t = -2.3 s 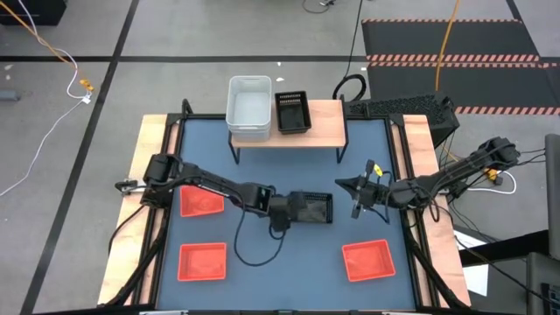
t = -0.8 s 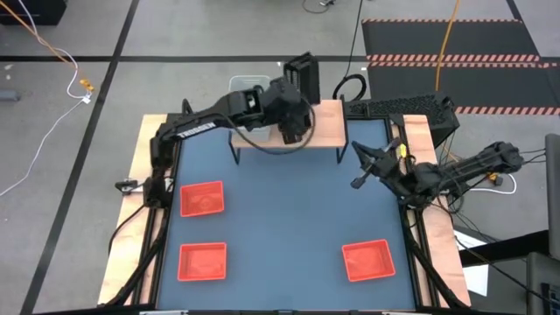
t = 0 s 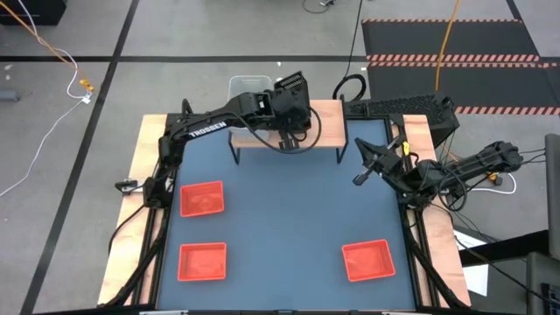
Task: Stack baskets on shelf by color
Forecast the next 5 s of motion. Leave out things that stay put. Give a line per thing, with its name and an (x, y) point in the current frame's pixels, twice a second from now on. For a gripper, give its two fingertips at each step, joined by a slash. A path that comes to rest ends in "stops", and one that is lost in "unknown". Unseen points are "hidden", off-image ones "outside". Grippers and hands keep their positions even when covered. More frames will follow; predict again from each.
black mesh basket: (291, 94) (289, 97) (291, 105) stops
red plastic basket: (202, 199) (202, 199) (202, 199) (202, 199) (202, 199) (202, 199) (202, 199) (202, 199) (202, 199) (202, 199) (223, 205)
robot's left gripper: (294, 121)/(294, 121) (290, 115)/(291, 120) (293, 120)/(294, 125) (296, 121)/(297, 126) (294, 109)/(296, 114) (294, 119)/(296, 124) (264, 160)/(267, 165) (226, 179)/(230, 183) (213, 188)/(217, 190) (222, 186)/(226, 189) (212, 192)/(226, 200)
robot's right gripper: (357, 139)/(357, 139) (357, 139)/(357, 139) (357, 139)/(357, 139) (357, 139)/(357, 139) (357, 139)/(357, 139) (357, 139)/(357, 139) (357, 139)/(357, 139) (366, 143)/(366, 143) (369, 140)/(369, 140) stops

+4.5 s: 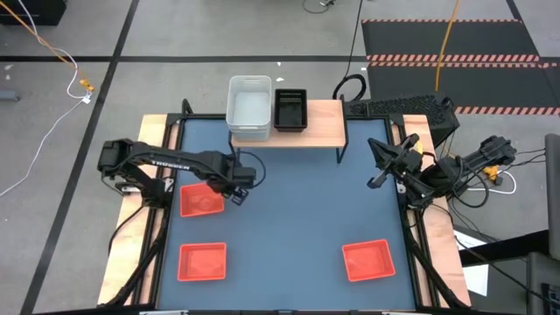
red plastic basket: (202, 199) (224, 205) (246, 211) (283, 215) (311, 170) (330, 90) (331, 86) (330, 98) (325, 109) (324, 112) (326, 114)
robot's left gripper: (222, 187)/(227, 190) (212, 194)/(227, 201) (244, 218)/(245, 218) (279, 233)/(279, 233) (304, 193)/(304, 193) (330, 118)/(330, 119) (329, 109)/(329, 110) (327, 115)/(328, 118) (324, 128)/(324, 129) (323, 127)/(323, 131) (325, 126)/(326, 135)
robot's right gripper: (370, 140)/(370, 140) (369, 140)/(369, 140) (366, 148)/(366, 148) (363, 150)/(363, 150) (374, 146)/(374, 146) (371, 163)/(371, 163) (370, 167)/(370, 167) stops

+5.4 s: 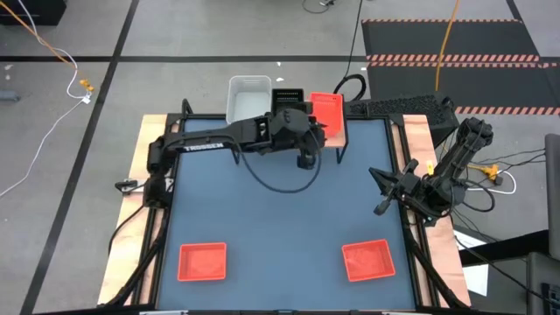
red plastic basket: (202, 262) (202, 262) (202, 262) (202, 262) (202, 262) (202, 262) (202, 262) (216, 269) (251, 254) (286, 191) (321, 128)
robot's left gripper: (326, 125)/(327, 137) (314, 136)/(314, 149) (293, 142)/(296, 153) (271, 146)/(276, 157) (232, 197)/(239, 206) (221, 250)/(232, 254) (221, 260)/(231, 261) (227, 261)/(228, 262) (271, 284)/(271, 285) (292, 254)/(292, 255) (313, 147)/(313, 147)
robot's right gripper: (370, 170)/(370, 170) (370, 171)/(370, 171) (364, 165)/(364, 165) (362, 143)/(366, 139) (360, 136)/(366, 129) (367, 124)/(373, 118) (365, 127)/(370, 121) (364, 127)/(370, 121) (364, 128)/(369, 121) (364, 128)/(369, 121) (368, 136)/(374, 129)

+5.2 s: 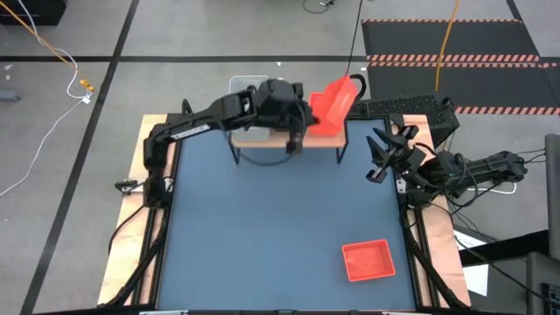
red plastic basket: (335, 103) (329, 89) (327, 91) (324, 107) stops
red plastic basket: (368, 260) (368, 260) (368, 260) (368, 260) (368, 260) (368, 260) (368, 260) (368, 260) (367, 256) (364, 241) (345, 224)
robot's left gripper: (319, 122)/(319, 122) (319, 105)/(319, 106) (318, 109)/(318, 110) (318, 114)/(318, 116) (316, 109)/(319, 122) (331, 178)/(328, 188) (337, 225)/(332, 232) (351, 247)/(345, 253) (348, 252)/(341, 257) (345, 250)/(342, 252) (332, 229)/(331, 229)

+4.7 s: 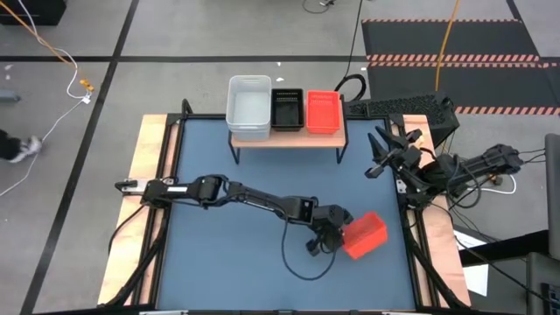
red plastic basket: (363, 234) (333, 217) (321, 208) (322, 206) (323, 202) (325, 199) (324, 177) (323, 155) (329, 110) (329, 92) (324, 102)
robot's left gripper: (344, 245)/(344, 246) (315, 227)/(315, 228) (302, 219)/(301, 220) (304, 211)/(301, 220) (306, 214)/(304, 218) (312, 217)/(312, 217) (315, 206)/(315, 207) (316, 191)/(316, 191) (326, 134)/(326, 135) (326, 110)/(326, 111) (323, 120)/(324, 121)

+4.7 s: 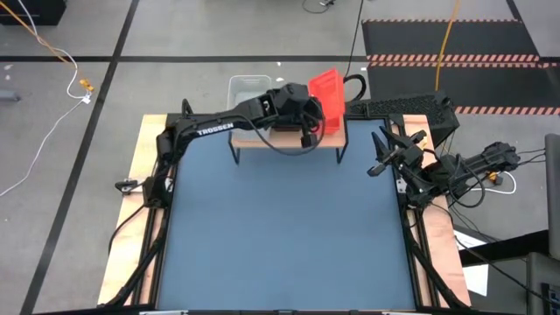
red plastic basket: (326, 95) (322, 107) stops
robot's left gripper: (325, 117)/(325, 118) (319, 114)/(321, 120) (314, 121)/(317, 133) (308, 155)/(309, 163) (250, 164)/(250, 164) (224, 168)/(224, 168) (211, 164)/(211, 164) (215, 159)/(215, 160) (218, 162)/(218, 162) stops
robot's right gripper: (373, 133)/(379, 128) (373, 133)/(380, 128) (373, 133)/(379, 128) (353, 172)/(355, 163) (318, 165)/(318, 164) (334, 160)/(334, 160) (353, 162)/(353, 162) (359, 163)/(359, 161) (353, 164)/(353, 162) (351, 181)/(351, 180) (354, 187)/(354, 186)

